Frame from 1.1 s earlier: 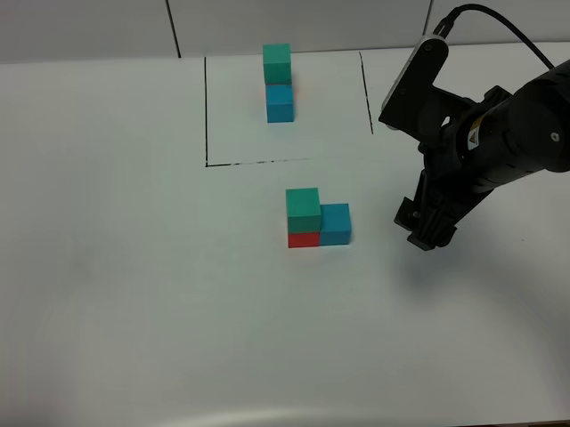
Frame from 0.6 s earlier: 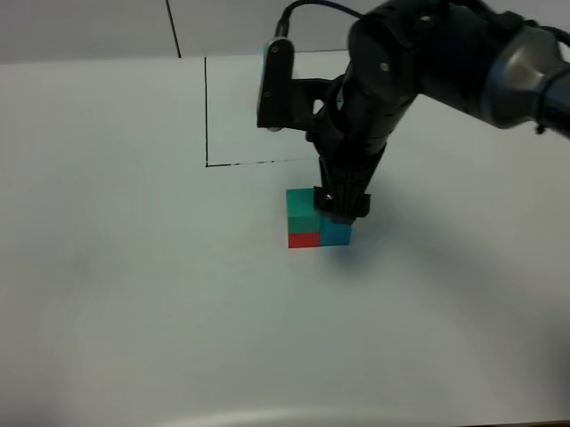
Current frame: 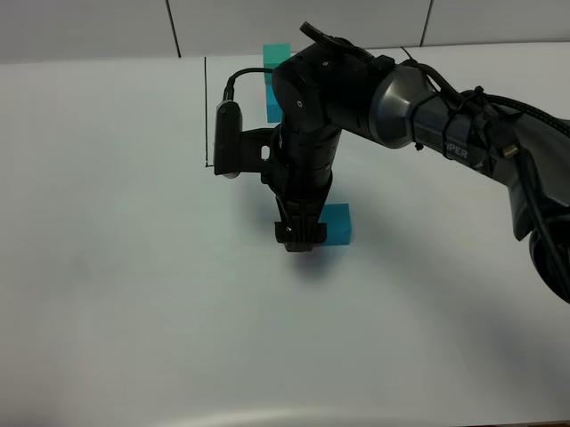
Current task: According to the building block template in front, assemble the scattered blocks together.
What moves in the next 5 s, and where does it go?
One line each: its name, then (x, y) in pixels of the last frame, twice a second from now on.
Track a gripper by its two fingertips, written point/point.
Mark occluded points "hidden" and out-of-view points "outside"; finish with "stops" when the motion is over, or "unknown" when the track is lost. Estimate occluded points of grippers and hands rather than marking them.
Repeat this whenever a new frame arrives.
green cube: hidden hidden hidden hidden (303, 204) (309, 196) stops
blue cube: (335, 224) (335, 224) (335, 224) (333, 228) (317, 240) (311, 237) stops
black gripper: (298, 250)/(297, 200) (301, 259)/(300, 204) (305, 259)/(304, 203) (300, 258)/(305, 209) (287, 232)/(322, 209) (290, 215)/(331, 212) (281, 215)/(339, 213) (268, 218)/(349, 212) (248, 200)/(336, 188) (303, 167)/(382, 148) (450, 133)/(533, 133)

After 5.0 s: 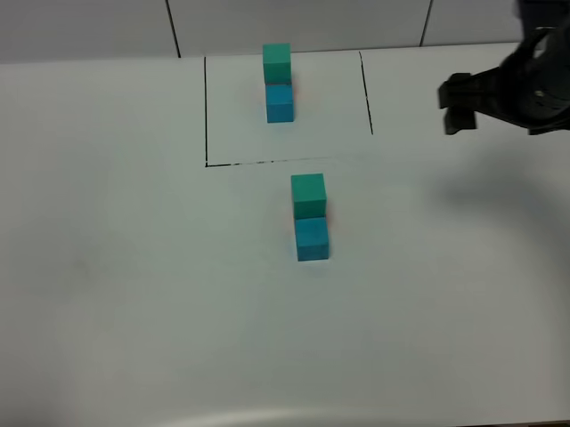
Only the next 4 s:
black gripper: (450, 133)/(533, 133) (565, 138)/(568, 138) outside outside outside outside outside outside outside

